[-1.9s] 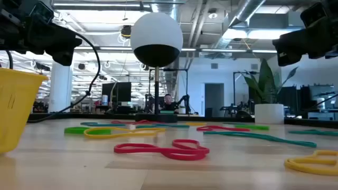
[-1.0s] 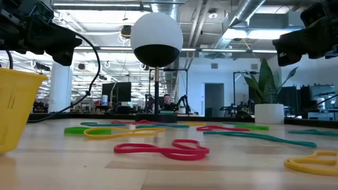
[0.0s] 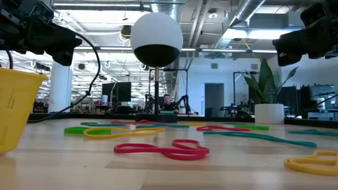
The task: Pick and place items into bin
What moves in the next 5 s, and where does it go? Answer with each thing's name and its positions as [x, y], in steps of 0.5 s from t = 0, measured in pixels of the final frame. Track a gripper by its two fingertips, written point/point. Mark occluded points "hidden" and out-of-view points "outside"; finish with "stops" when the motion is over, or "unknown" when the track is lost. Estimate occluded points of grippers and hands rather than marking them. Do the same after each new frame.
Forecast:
teal rubber band: [103, 125] [103, 125] [103, 125] [103, 125] [103, 125] [103, 125] [103, 125] [103, 125] [103, 125] [103, 125] [106, 109]
robot's left gripper: [81, 43]/[75, 38] [81, 43]/[75, 38] [81, 43]/[75, 38] [81, 43]/[75, 38] [81, 43]/[75, 38] [81, 43]/[75, 38] [91, 37]/[89, 32] [96, 33]/[96, 29] [92, 103]/[91, 102] [104, 131]/[104, 132] [107, 117]/[107, 117]
robot's right gripper: [279, 38]/[274, 41] [279, 38]/[274, 41] [279, 38]/[274, 41] [279, 38]/[274, 41] [279, 38]/[274, 41] [279, 38]/[274, 41] [279, 38]/[274, 41] [279, 21]/[273, 25] [269, 22]/[265, 25] stops

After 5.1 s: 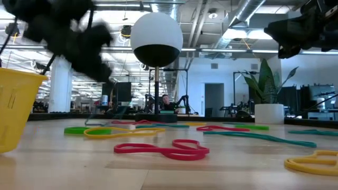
teal rubber band: [107, 106] [26, 12] [18, 55] [10, 99] [2, 143] stops
robot's left gripper: [119, 82]/[119, 82] outside outside outside [71, 31]/[64, 24] [96, 21]/[97, 18] [97, 29]/[99, 28] [94, 34]/[95, 32] stops
robot's right gripper: [268, 26]/[264, 29] [268, 40]/[264, 43] [268, 41]/[264, 44] [268, 43]/[264, 46] [256, 65]/[255, 67] [236, 104]/[239, 104] [223, 124]/[227, 121] [227, 115]/[235, 114] [229, 125]/[238, 123] [228, 124]/[239, 122] [231, 123]/[241, 122]

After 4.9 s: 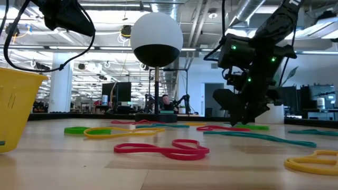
teal rubber band: [234, 123] [234, 123] [227, 113] [176, 69] [73, 55] [11, 46] hidden hidden hidden hidden hidden
robot's left gripper: [93, 35]/[95, 33] [93, 35]/[95, 33] [94, 34]/[95, 32] [94, 33]/[96, 32] [95, 32]/[97, 30] [94, 34]/[96, 32] [94, 34]/[95, 32] [105, 32]/[106, 28] [143, 109]/[146, 107] [152, 112]/[157, 111] [154, 127]/[159, 126]
robot's right gripper: [231, 123]/[241, 122] [237, 128]/[245, 127] [232, 123]/[232, 123] [181, 23]/[181, 23] outside outside outside [134, 0]/[140, 8] [219, 5]/[219, 6] [238, 44]/[235, 50] [241, 54]/[239, 61]

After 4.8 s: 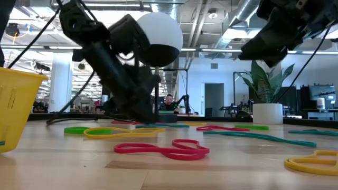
robot's left gripper: [150, 125]/[154, 124] [155, 128]/[156, 128] [134, 18]/[133, 18] outside outside outside outside outside outside outside outside
robot's right gripper: [242, 51]/[239, 57] [240, 70]/[238, 75] [249, 37]/[244, 48] [259, 14]/[251, 30] [232, 30]/[228, 45] [224, 64]/[222, 72] [233, 96]/[233, 98] [239, 134]/[240, 132] [241, 137]/[241, 136] [169, 6]/[169, 6] outside

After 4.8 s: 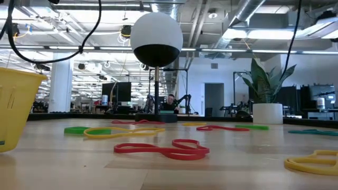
robot's left gripper: outside outside outside outside [84, 10]/[85, 7] [82, 15]/[83, 12] [82, 16]/[83, 13] [83, 19]/[85, 16] stops
robot's right gripper: outside outside outside outside [231, 11]/[230, 12] [299, 73]/[293, 78] [305, 103]/[305, 105] [319, 130]/[321, 130] [317, 129]/[320, 130] [312, 136]/[315, 135] [228, 42]/[228, 43]

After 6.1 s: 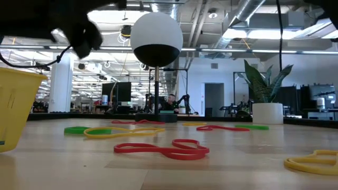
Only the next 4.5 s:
robot's left gripper: [84, 17]/[86, 14] [84, 17]/[86, 14] [79, 26]/[79, 23] [82, 52]/[84, 50] [130, 84]/[133, 84] [150, 116]/[152, 116] [147, 118]/[150, 118] [140, 124]/[143, 124] [142, 124]/[145, 124] [141, 126]/[142, 126]
robot's right gripper: outside outside outside outside [282, 11]/[278, 19] [286, 55]/[282, 62] [284, 56]/[280, 63] [284, 56]/[280, 62] [284, 53]/[280, 60] [284, 53]/[280, 60]

